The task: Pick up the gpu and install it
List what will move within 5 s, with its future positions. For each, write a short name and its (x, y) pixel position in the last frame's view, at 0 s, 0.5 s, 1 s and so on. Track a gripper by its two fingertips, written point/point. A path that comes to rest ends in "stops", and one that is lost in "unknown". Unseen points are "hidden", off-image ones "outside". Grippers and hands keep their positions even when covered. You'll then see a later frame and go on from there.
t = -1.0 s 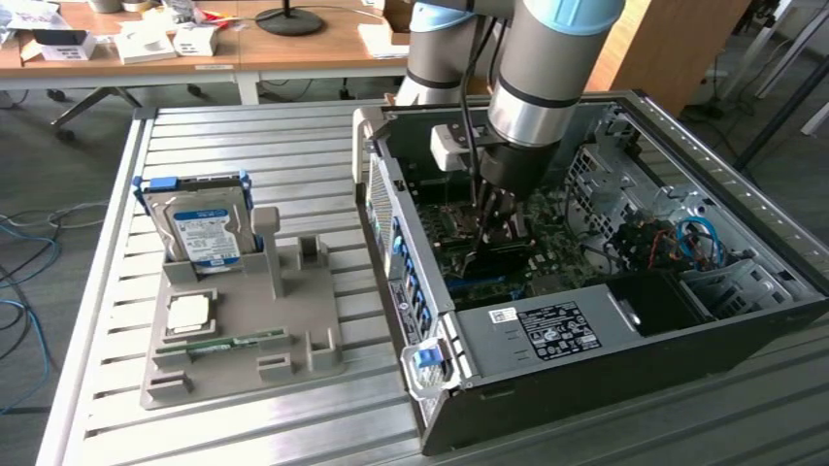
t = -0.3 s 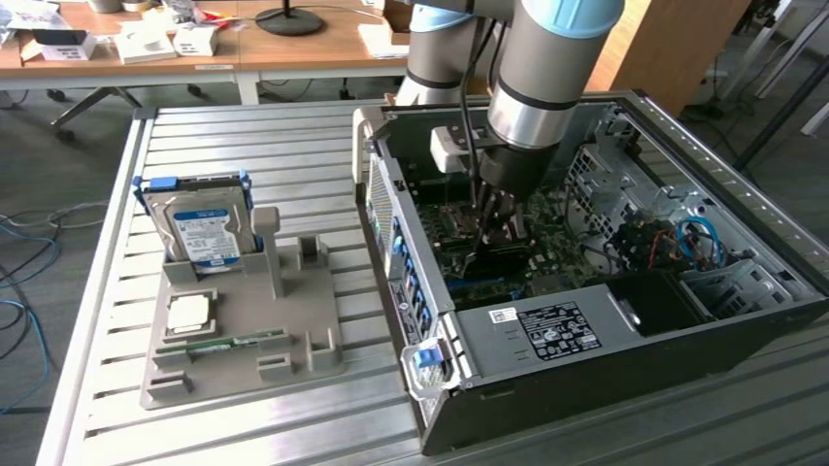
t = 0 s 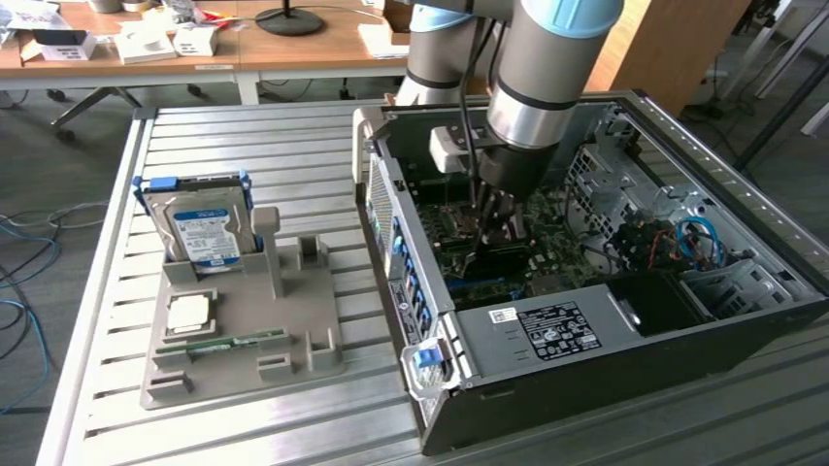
gripper: (477, 245)/(477, 245) (476, 245)/(476, 245) (473, 246)/(473, 246) (471, 247)/(471, 247) (468, 248)/(468, 249) (468, 248)/(468, 248) (468, 248)/(468, 248) (469, 245)/(469, 245) (472, 237)/(472, 237) (474, 229)/(474, 229) (476, 223)/(477, 223)

